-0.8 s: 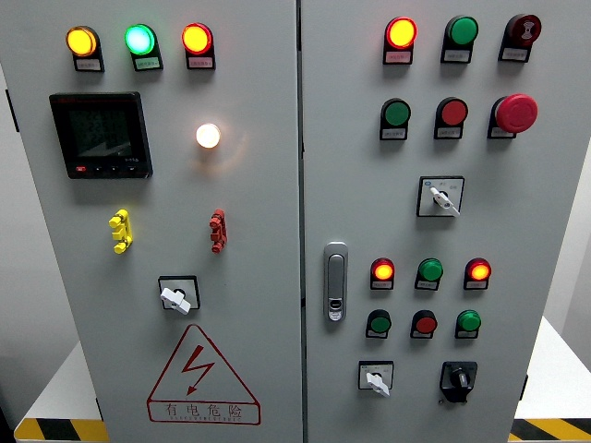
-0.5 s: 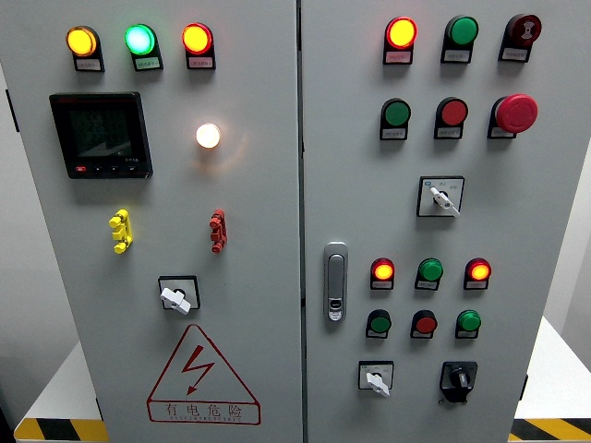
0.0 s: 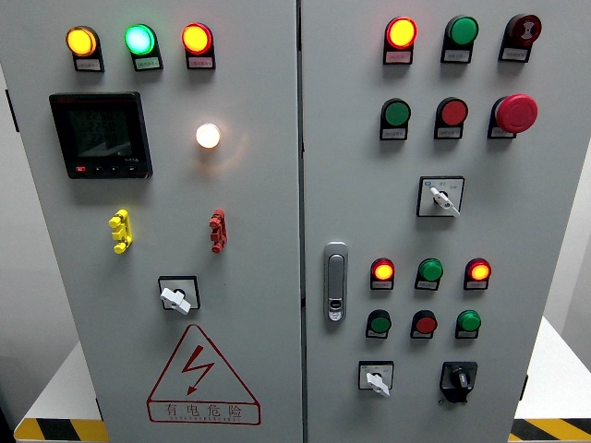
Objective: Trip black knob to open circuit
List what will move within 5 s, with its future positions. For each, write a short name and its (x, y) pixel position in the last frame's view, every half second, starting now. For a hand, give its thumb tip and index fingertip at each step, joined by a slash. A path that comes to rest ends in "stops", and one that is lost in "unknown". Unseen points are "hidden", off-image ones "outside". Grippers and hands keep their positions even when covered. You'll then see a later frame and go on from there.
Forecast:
right robot hand: outside outside outside outside outside outside outside outside (469, 440)/(475, 417) (464, 435)/(472, 404) (464, 428)/(472, 399)

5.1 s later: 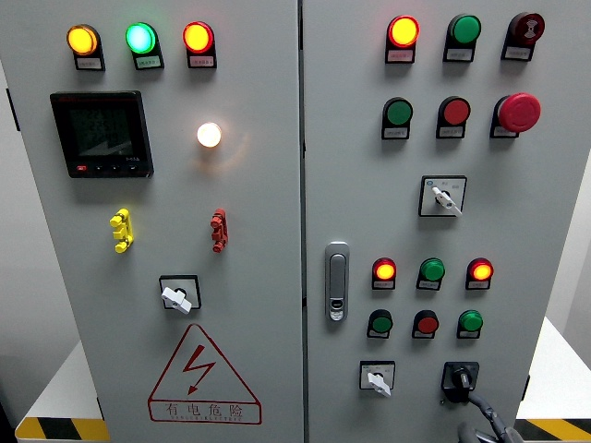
right robot hand: (464, 425)/(471, 397) (459, 427)/(469, 397) (453, 429)/(464, 398) (452, 427)/(463, 397) (451, 426)/(461, 396) (449, 428)/(459, 397) (447, 428)/(457, 398) (447, 428)/(456, 398) (449, 427)/(458, 398) (455, 426)/(464, 398) (466, 428)/(472, 400)

